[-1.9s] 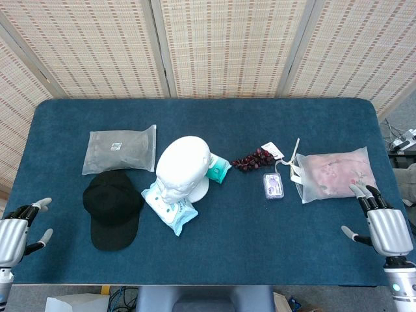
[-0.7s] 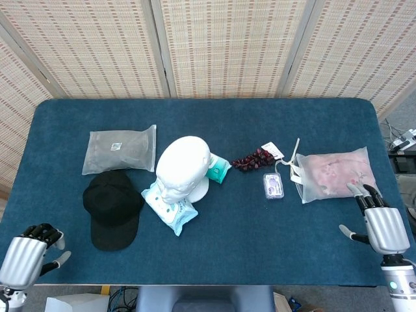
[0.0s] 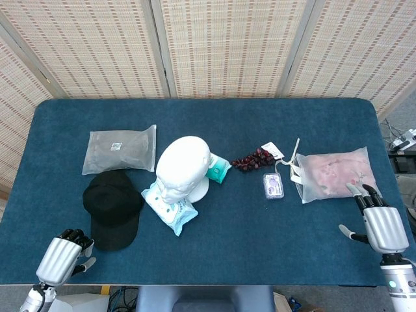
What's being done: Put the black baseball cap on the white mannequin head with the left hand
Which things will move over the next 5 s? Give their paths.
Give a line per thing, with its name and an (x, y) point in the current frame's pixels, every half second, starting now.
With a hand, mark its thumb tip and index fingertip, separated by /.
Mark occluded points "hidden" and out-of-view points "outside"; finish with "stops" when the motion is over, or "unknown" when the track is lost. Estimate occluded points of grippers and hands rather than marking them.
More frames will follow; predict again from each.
black baseball cap: (113, 209) (113, 209) (113, 209) (113, 209) (113, 209) (113, 209) (114, 207) (115, 203) (116, 203) (116, 199) (115, 197)
left robot hand: (95, 259)/(88, 255) (105, 261)/(99, 256) (107, 259)/(102, 254) (110, 257)/(105, 252) (110, 255)/(106, 250) (110, 253)/(105, 247) (109, 249)/(106, 240) (111, 243)/(111, 228) (116, 242)/(115, 227) (118, 236)/(120, 226) (117, 233)/(119, 226)

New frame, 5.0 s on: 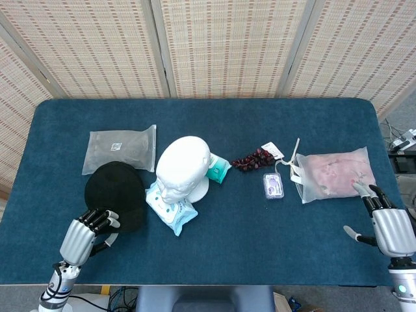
black baseball cap: (115, 197) (112, 196) (114, 197) (120, 199) (122, 195) (119, 184) (119, 175) (123, 167) (128, 158) (138, 147) (155, 141)
left robot hand: (117, 233)/(119, 226) (115, 231)/(116, 226) (113, 230)/(114, 225) (113, 229)/(113, 224) (113, 226)/(113, 221) (109, 218)/(108, 214) (109, 213)/(107, 207) (110, 207)/(108, 201) (115, 198)/(114, 191) (128, 186)/(127, 180) (149, 180)/(149, 174)
right robot hand: (344, 226)/(353, 183) (344, 227)/(354, 183) (345, 227)/(355, 184) (346, 228)/(357, 184) (348, 228)/(358, 185) (348, 228)/(359, 184) (350, 228)/(361, 184) (350, 228)/(361, 184) stops

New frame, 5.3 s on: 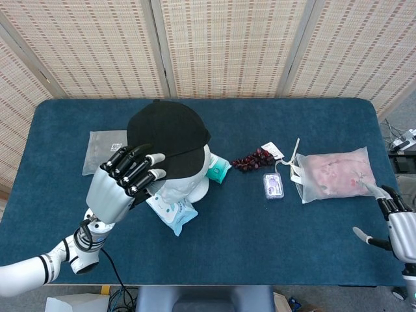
black baseball cap: (167, 140) (180, 144) (189, 151) (190, 157) (189, 160) (186, 165) (183, 170) (184, 172) (184, 175) stops
left robot hand: (166, 179)/(165, 173) (186, 185)/(186, 178) (195, 192)/(194, 185) (199, 198)/(194, 191) (197, 199)/(191, 192) (185, 204)/(183, 197) (174, 209)/(175, 202) (176, 212)/(176, 207) (176, 215)/(176, 209) (175, 219)/(177, 212) (173, 219)/(176, 211)

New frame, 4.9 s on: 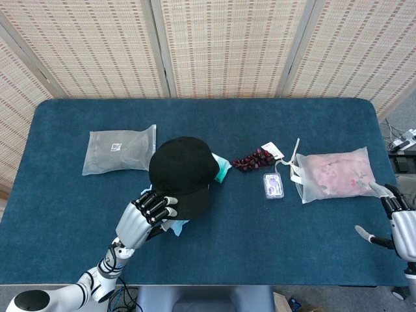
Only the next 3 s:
left robot hand: (175, 220)/(176, 213) (168, 217)/(175, 205) (160, 218)/(164, 199) (153, 220)/(153, 194) (131, 222)/(129, 193) (83, 222)/(78, 193) (57, 233)/(53, 213)

